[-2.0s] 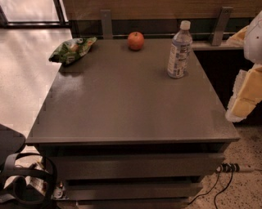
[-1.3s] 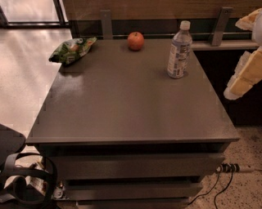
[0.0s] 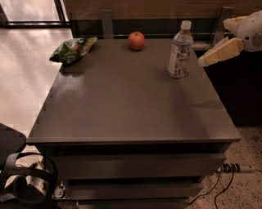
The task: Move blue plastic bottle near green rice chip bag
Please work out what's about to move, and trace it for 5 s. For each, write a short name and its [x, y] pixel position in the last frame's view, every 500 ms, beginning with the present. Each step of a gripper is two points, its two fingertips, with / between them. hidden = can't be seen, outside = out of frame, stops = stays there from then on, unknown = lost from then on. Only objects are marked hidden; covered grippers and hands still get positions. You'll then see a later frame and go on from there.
clear plastic bottle with blue label: [179, 52] [179, 52] [179, 52] [179, 52] [179, 52] [179, 52] [179, 52] [178, 51] [174, 47] [164, 38] [149, 24]
white robot gripper with yellow fingers: [201, 62]/[225, 23] [197, 62]/[220, 25] [191, 60]/[214, 26] [184, 58]/[206, 27] [176, 58]/[197, 29] [175, 58]/[193, 34] [175, 53]/[183, 40] [173, 52]/[180, 41] [168, 48]/[175, 37] [158, 39]/[165, 28] [143, 25]/[151, 14]

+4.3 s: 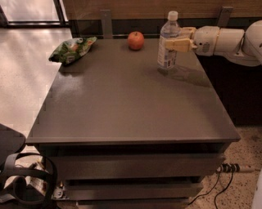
clear plastic bottle with blue label: [169, 42] [154, 29] [138, 24] [124, 23] [120, 23] [115, 23] [103, 27] [94, 31] [87, 36] [86, 40] [86, 44]
white robot gripper with yellow fingers: [163, 44]/[170, 33] [148, 30]/[156, 19] [132, 23]/[141, 13] [119, 20]/[127, 10] [115, 20]/[123, 10] [107, 21]/[116, 10] [94, 25]/[103, 14] [85, 30]/[93, 19] [77, 36]/[86, 26] [76, 40]/[85, 30] [76, 45]/[84, 35]

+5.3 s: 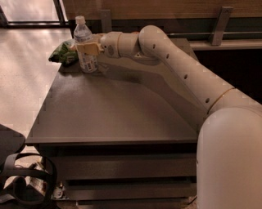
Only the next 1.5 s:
white robot gripper with yellow fingers: [75, 48]/[83, 38] [75, 48]/[83, 39] [74, 53]/[90, 37] [72, 58]/[98, 35]

